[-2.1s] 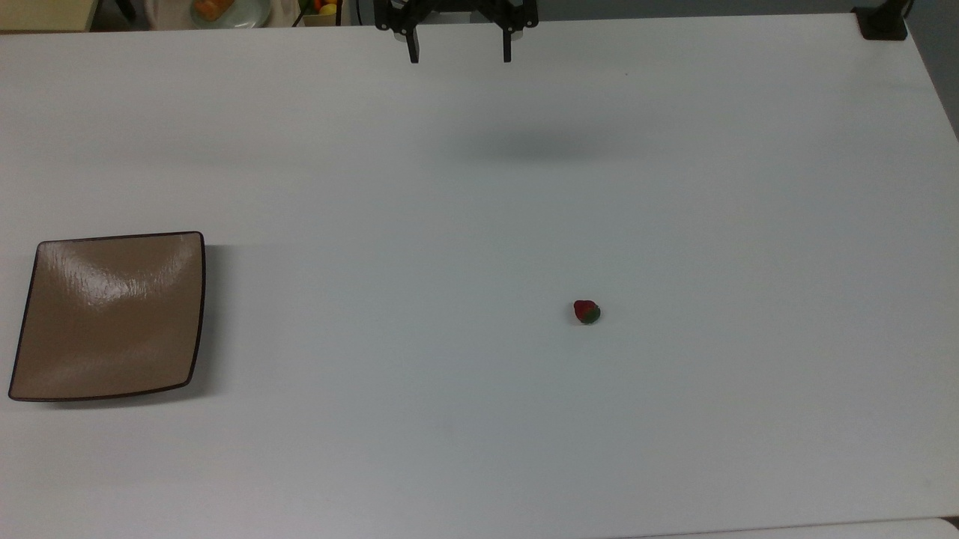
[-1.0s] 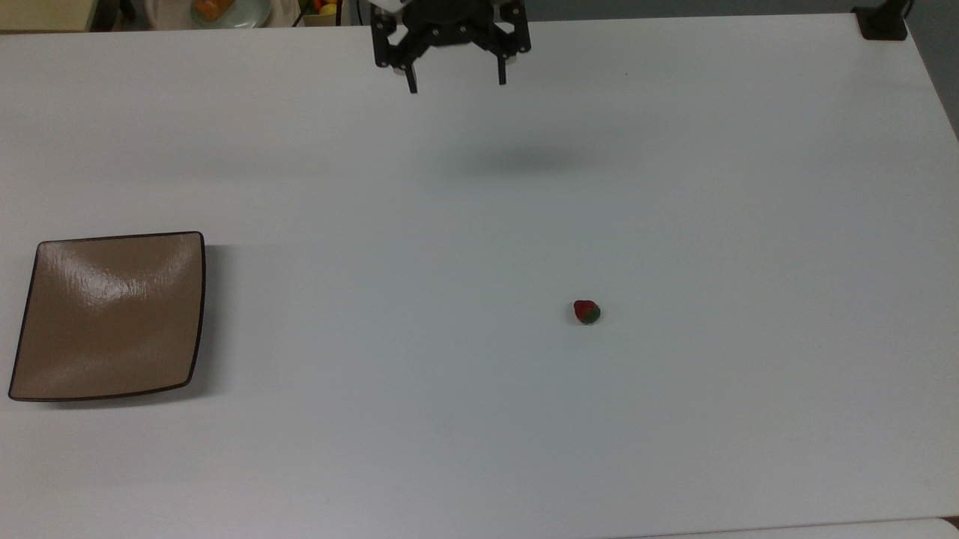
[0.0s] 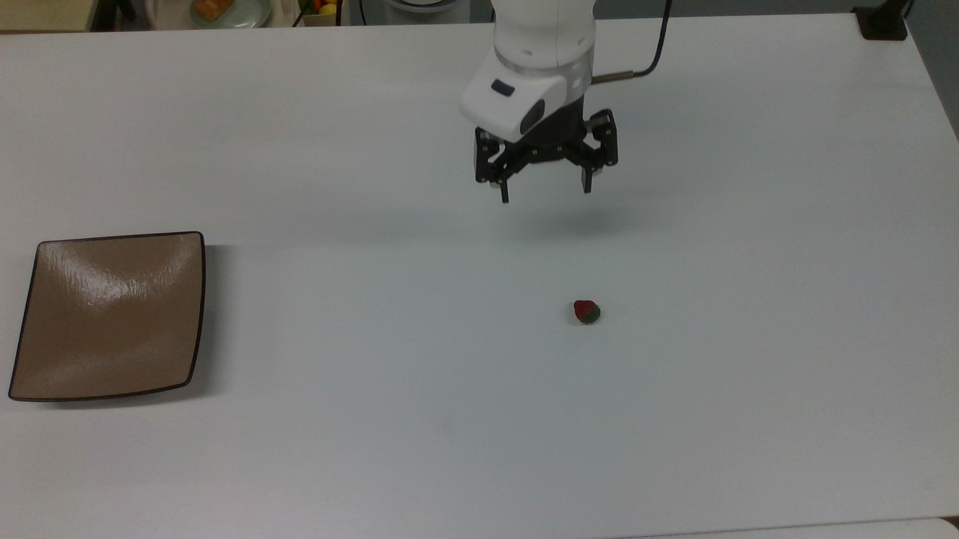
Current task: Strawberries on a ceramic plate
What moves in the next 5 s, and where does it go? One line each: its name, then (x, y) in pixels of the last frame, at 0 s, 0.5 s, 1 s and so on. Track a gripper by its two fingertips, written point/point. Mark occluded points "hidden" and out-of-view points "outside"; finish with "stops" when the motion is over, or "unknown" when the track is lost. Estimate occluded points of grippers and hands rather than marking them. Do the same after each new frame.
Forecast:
red and green strawberry: (587, 311) (587, 311) (587, 311) (587, 311) (587, 311) (587, 312) (586, 315) (577, 308) (498, 235) (417, 141) (296, 100)
gripper: (508, 196)/(583, 187) (542, 243)/(612, 232) (553, 276)/(622, 264) (551, 310)/(616, 297) (550, 317)/(614, 305) (567, 322)/(601, 315) (577, 325)/(598, 321) (573, 326)/(596, 321) (482, 245)/(509, 243) (403, 150)/(432, 146) (283, 110)/(312, 103)

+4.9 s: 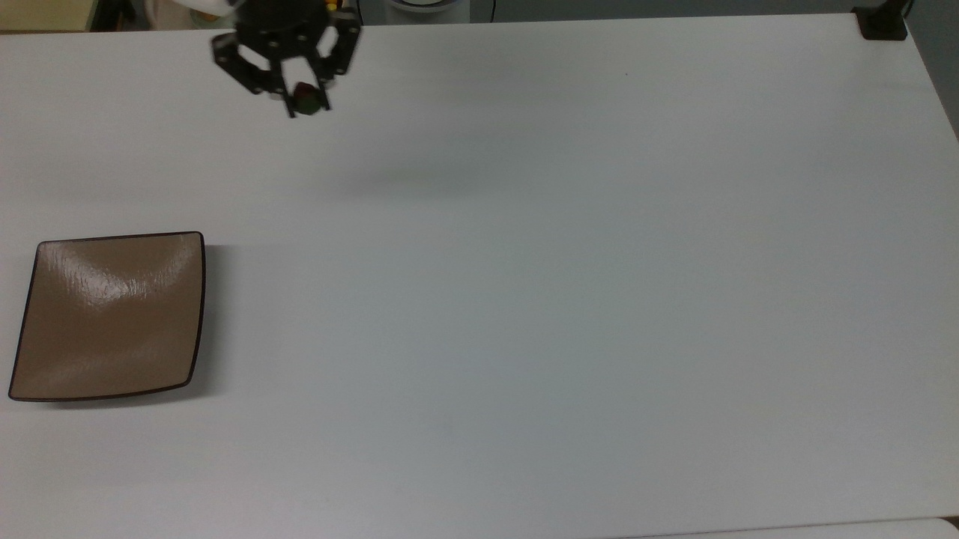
red and green strawberry: (306, 99) (211, 107) (131, 172) (97, 244) (115, 289) (128, 300) (142, 301) stops
gripper: (294, 111)/(322, 105) (196, 119)/(225, 112) (114, 183)/(145, 181) (81, 251)/(112, 251) (98, 300)/(127, 301) (113, 306)/(145, 306) (95, 300)/(168, 299) (68, 236)/(155, 236) (132, 91)/(219, 81) (217, 8)/outside (319, 4)/(404, 3)

